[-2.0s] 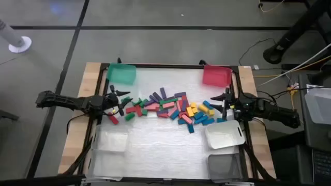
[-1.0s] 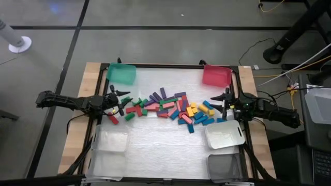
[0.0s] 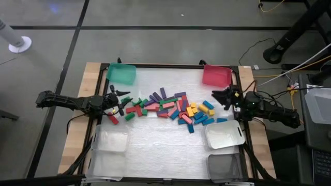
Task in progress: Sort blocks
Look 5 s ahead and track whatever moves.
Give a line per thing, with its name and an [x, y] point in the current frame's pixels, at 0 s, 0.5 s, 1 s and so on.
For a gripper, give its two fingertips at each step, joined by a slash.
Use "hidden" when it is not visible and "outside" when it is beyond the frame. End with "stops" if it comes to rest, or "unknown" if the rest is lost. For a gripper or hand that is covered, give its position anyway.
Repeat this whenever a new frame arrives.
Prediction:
blue rectangular block: [208, 105] [208, 105] [208, 105] [208, 105] [208, 105] [208, 105] [208, 105] [206, 102] [203, 98] [207, 79] [212, 76]
green cylinder block: [130, 116] [130, 116] [130, 116] [130, 116] [130, 116] [131, 118] [134, 122] [135, 124] [135, 123] [133, 120] [133, 120]
robot's right gripper: [211, 93]/[212, 91] [219, 81]/[219, 80] [212, 80]/[215, 77] [207, 103]/[211, 98] [207, 104]/[211, 100] [205, 103]/[209, 99] [205, 103]/[209, 99] [205, 105]/[208, 101] [201, 102]/[203, 100] [204, 76]/[206, 73] [212, 69]/[216, 66]

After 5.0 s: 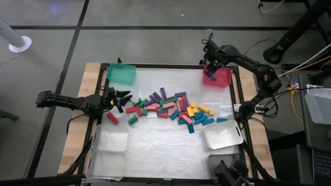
robot's left gripper: [131, 92]/[132, 96] [128, 94]/[131, 99] [134, 97]/[136, 102] [136, 99]/[138, 104] [135, 101]/[137, 104] [142, 98]/[143, 101] [140, 76]/[142, 79] [122, 71]/[125, 73] [119, 70]/[124, 72] stops
robot's right gripper: [212, 69]/[216, 66] [211, 70]/[215, 66] [204, 74]/[207, 71] [198, 75]/[202, 73] [194, 80]/[197, 76] [190, 87]/[192, 83] [187, 98]/[188, 93] [186, 104]/[187, 99] [185, 99]/[189, 96] [184, 102]/[189, 100] [183, 104]/[188, 103]

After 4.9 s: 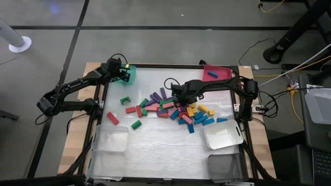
purple rectangular block: [184, 105] [184, 105] [184, 105] [184, 105] [185, 105] [185, 105] [201, 118] [217, 130] [220, 138] [221, 143] [220, 144]
robot's left gripper: [119, 70]/[124, 72] [119, 70]/[124, 72] [119, 70]/[124, 72] [119, 70]/[124, 72] [119, 71]/[125, 73] [119, 71]/[125, 73] [119, 71]/[125, 73] [125, 73]/[129, 77] [133, 78]/[136, 83] [139, 97]/[139, 103] [150, 104]/[150, 110]
robot's right gripper: [184, 104]/[189, 102] [181, 103]/[186, 102] [181, 104]/[186, 103] [182, 103]/[187, 102] [183, 105]/[187, 104] [183, 106]/[186, 105] [193, 118]/[196, 117] [213, 131]/[215, 128] [224, 138]/[225, 134] [220, 140]/[222, 133] [222, 141]/[225, 134]

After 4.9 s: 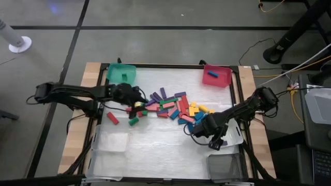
pink rectangular block: [151, 107] [151, 107] [151, 106] [151, 105] [144, 107] [135, 109] [117, 129] [110, 137] [115, 143] [119, 147] [119, 147]
green cylinder block: [144, 103] hidden hidden [131, 90] [130, 90] stops
robot's left gripper: [148, 103]/[148, 109] [152, 105]/[152, 111] [152, 106]/[151, 112] [151, 109]/[151, 110] [153, 103]/[154, 105] [134, 112]/[133, 113] [115, 132]/[114, 133] [107, 137]/[106, 138] [107, 135]/[106, 140] [112, 130]/[112, 135] [120, 123]/[121, 128]
robot's right gripper: [222, 142]/[224, 135] [214, 134]/[217, 127] [200, 120]/[204, 113] [196, 105]/[201, 99] [203, 103]/[208, 98] [203, 111]/[207, 106] [204, 112]/[207, 106] [203, 113]/[206, 108] [203, 113]/[205, 109] [204, 112]/[206, 108] [197, 115]/[200, 111]

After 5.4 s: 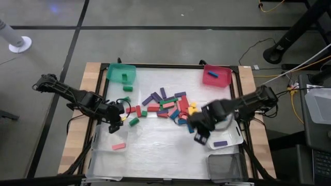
yellow cylinder block: hidden hidden [220, 170] [212, 168] [211, 164] [211, 164] hidden hidden [211, 164] stops
robot's left gripper: [122, 120]/[123, 124] [124, 117]/[125, 121] [123, 117]/[125, 121] [120, 115]/[123, 118] [110, 116]/[115, 116] [108, 120]/[113, 119] [109, 119]/[114, 117] [113, 121]/[117, 119] [112, 122]/[117, 120] [114, 121]/[116, 120] [124, 117]/[125, 117]
robot's right gripper: [204, 137]/[206, 133] [222, 166]/[224, 161] [228, 182]/[229, 175] [227, 177]/[229, 168] [221, 173]/[223, 165] [210, 165]/[214, 158] [208, 158]/[212, 151] [214, 150]/[217, 143] stops

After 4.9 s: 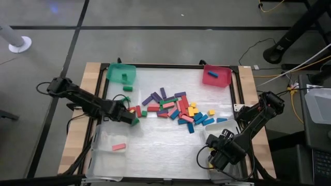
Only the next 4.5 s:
robot's left gripper: [123, 117]/[124, 117] [126, 132]/[127, 132] [106, 140]/[107, 141] [104, 139]/[106, 141] [107, 136]/[109, 140] [129, 123]/[131, 127] [133, 97]/[137, 100] [133, 114]/[134, 117] [118, 132]/[118, 136] [113, 136]/[112, 141]
robot's right gripper: [214, 150]/[217, 143] [209, 146]/[213, 139] [197, 139]/[200, 132] [189, 123]/[192, 116] [187, 121]/[190, 114] [188, 118]/[191, 112] stops

